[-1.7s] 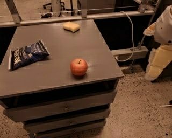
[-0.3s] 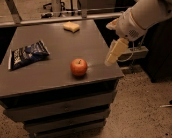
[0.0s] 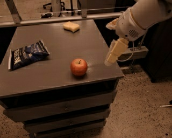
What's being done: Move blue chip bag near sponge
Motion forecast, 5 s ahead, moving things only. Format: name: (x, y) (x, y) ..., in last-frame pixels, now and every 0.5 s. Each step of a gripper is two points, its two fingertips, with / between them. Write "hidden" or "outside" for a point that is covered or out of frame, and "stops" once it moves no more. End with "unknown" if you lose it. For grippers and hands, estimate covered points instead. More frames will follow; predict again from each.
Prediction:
blue chip bag: (29, 55) (29, 55) (29, 55) (29, 55) (29, 55) (29, 55) (29, 55) (29, 55) (28, 54) (40, 46) (54, 37)
robot gripper with yellow fingers: (107, 64)/(107, 26) (93, 60)/(95, 26) (76, 56)/(81, 24) (59, 52)/(67, 24) (45, 51)/(56, 26) (37, 56)/(48, 31) (32, 58)/(42, 36) (31, 58)/(39, 41) (34, 54)/(37, 46) (44, 43)/(46, 39) (58, 32)/(59, 28)

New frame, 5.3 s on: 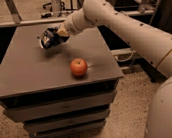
blue chip bag: (53, 38) (68, 27) (82, 16) (89, 13) (95, 15) (93, 18) (90, 23) (87, 24) (83, 25) (84, 25) (85, 26)
yellow sponge: hidden hidden (71, 27) (71, 27) (71, 27) (71, 27) (71, 27) (68, 26) (65, 26) stops
robot gripper with yellow fingers: (57, 33)/(59, 29) (71, 22)/(73, 18) (85, 11)/(87, 6) (92, 9)/(94, 5) (98, 10)/(99, 6) (97, 14)/(98, 10) (94, 19)/(95, 14) (87, 23)/(90, 16) (81, 28)/(85, 18) (78, 33)/(88, 13) (80, 30)/(92, 7)

